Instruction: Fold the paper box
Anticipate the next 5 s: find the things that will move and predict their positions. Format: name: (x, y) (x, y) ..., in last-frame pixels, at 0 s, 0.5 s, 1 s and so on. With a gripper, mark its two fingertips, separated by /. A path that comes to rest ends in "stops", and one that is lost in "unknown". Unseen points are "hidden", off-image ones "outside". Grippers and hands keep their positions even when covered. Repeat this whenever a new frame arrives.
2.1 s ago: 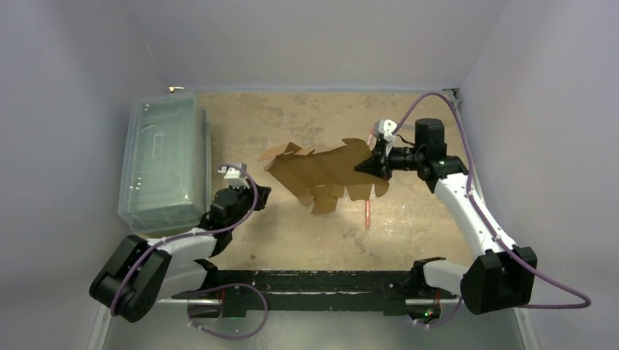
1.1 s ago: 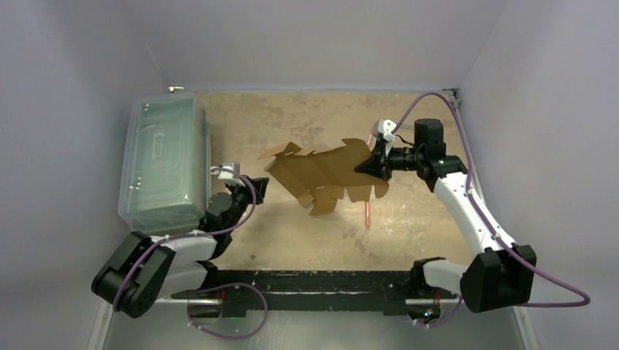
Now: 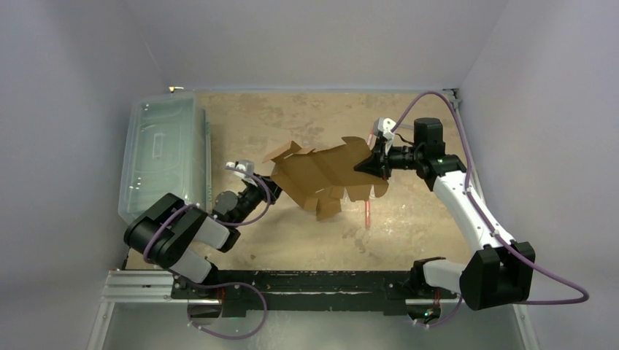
robot's left gripper: (285, 176)/(288, 177) (286, 171)/(291, 173) (285, 179)/(292, 180) (288, 189)/(296, 191) (294, 190)/(302, 192) (296, 185)/(305, 189) (297, 182)/(306, 184) (296, 184)/(304, 185) (291, 176)/(300, 179) (287, 190)/(296, 191) (286, 191)/(295, 192)

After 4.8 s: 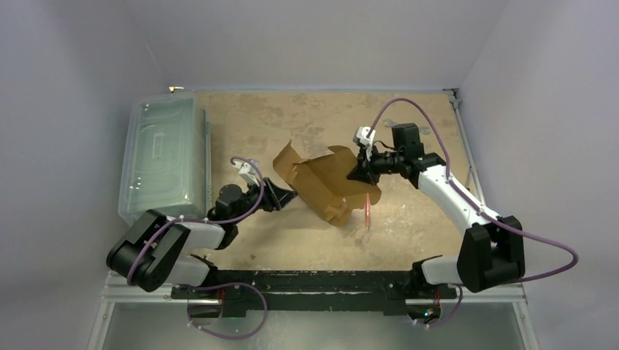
robot's left gripper: (287, 192)/(296, 193) (285, 191)/(294, 192) (283, 196)/(292, 196) (281, 191)/(290, 192) (275, 190)/(285, 191) (259, 190)/(270, 189) (252, 171)/(268, 171) (264, 170)/(282, 170) (272, 173)/(288, 175) stops

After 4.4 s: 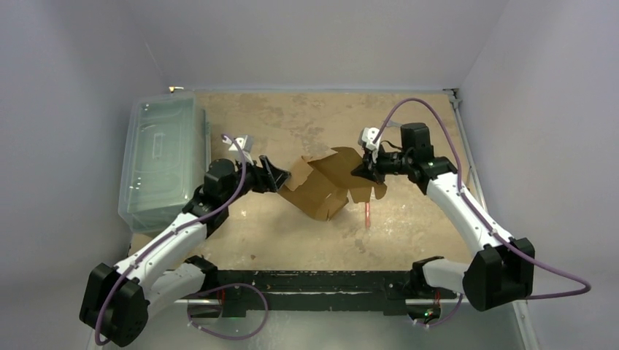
brown cardboard box: (328, 182) (325, 184) (321, 186) (318, 189) (320, 187) (319, 188) (320, 188) (320, 187) (317, 187) stops
robot's left gripper: (273, 172)/(289, 173) (270, 174)/(287, 175) (270, 182)/(287, 183) (271, 194)/(287, 194) (275, 193)/(290, 195) (271, 199)/(287, 202) (269, 203)/(286, 206) (270, 199)/(286, 202) (266, 186)/(285, 191) (267, 180)/(287, 188) (267, 177)/(287, 185)
robot's right gripper: (351, 172)/(351, 172) (344, 169)/(344, 169) (333, 171)/(333, 171) (332, 178)/(332, 178) (333, 183)/(333, 183) (327, 191)/(327, 191) (327, 195)/(327, 195) (326, 194)/(326, 193) (327, 184)/(327, 184) (324, 179)/(324, 179) (328, 173)/(328, 173)

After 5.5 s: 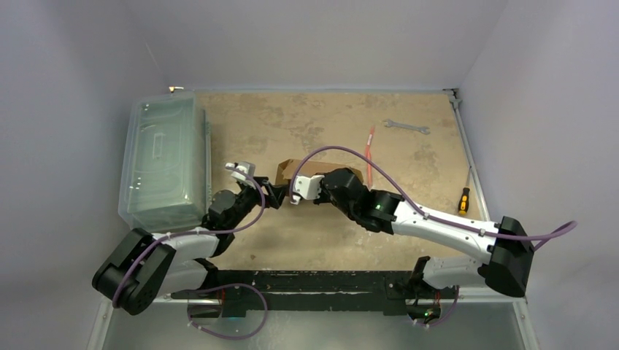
robot's left gripper: (269, 177)/(289, 185) (266, 187)/(285, 195) (269, 195)/(287, 202) (267, 192)/(284, 199) (252, 188)/(270, 191) (250, 191)/(263, 191) (248, 185)/(262, 183) (252, 176)/(266, 175) (264, 176)/(278, 178) (266, 184)/(280, 187) (269, 188)/(283, 191)
robot's right gripper: (328, 174)/(328, 173) (324, 189)/(324, 189) (321, 195)/(321, 195) stops

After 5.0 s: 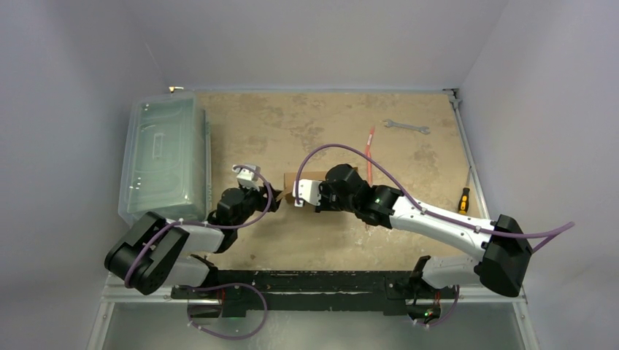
brown cardboard box: (320, 188) (321, 189) (318, 189) (315, 190) (309, 179) (315, 173) (316, 173) (314, 176) (319, 189) (321, 203) (320, 206)
robot's left gripper: (269, 188)/(284, 191) (272, 189)/(287, 194) (274, 191)/(288, 196) (274, 189)/(287, 191) (270, 192)/(283, 194) (267, 195)/(281, 198) (261, 177)/(280, 183) (250, 180)/(273, 182) (243, 172)/(265, 173) (266, 182)/(285, 186) (262, 190)/(281, 192)
robot's right gripper: (320, 193)/(320, 193) (321, 194)/(321, 194) (319, 194)/(319, 194) (315, 194)/(315, 194) (312, 194)/(312, 194) (316, 188)/(316, 188) (323, 182)/(323, 181) (332, 180)/(332, 180) (341, 181)/(341, 181) (333, 186)/(333, 186) (323, 180)/(323, 180)

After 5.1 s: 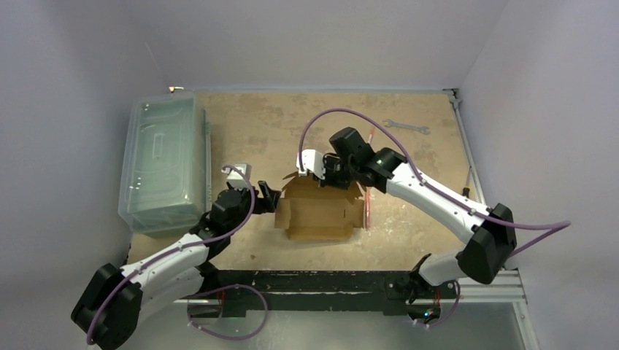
brown cardboard box: (320, 206) (324, 207) (320, 187) (317, 182) (317, 197) (320, 195) (324, 170) (324, 159) (321, 162) stops
robot's left gripper: (260, 191)/(279, 192) (258, 191)/(280, 191) (255, 190)/(277, 190) (255, 186)/(277, 187) (259, 171)/(281, 178) (245, 182)/(268, 180) (247, 190)/(270, 186) (249, 194)/(272, 190) (251, 193)/(273, 189) (247, 180)/(268, 183) (254, 175)/(270, 179)
robot's right gripper: (326, 179)/(326, 179) (332, 175)/(332, 175) (336, 162)/(336, 162) (332, 172)/(332, 171) (322, 179)/(322, 178) (327, 185)/(327, 185) (334, 147)/(334, 147) (338, 159)/(338, 158) (333, 166)/(333, 166) (327, 168)/(327, 168) (328, 159)/(328, 159)

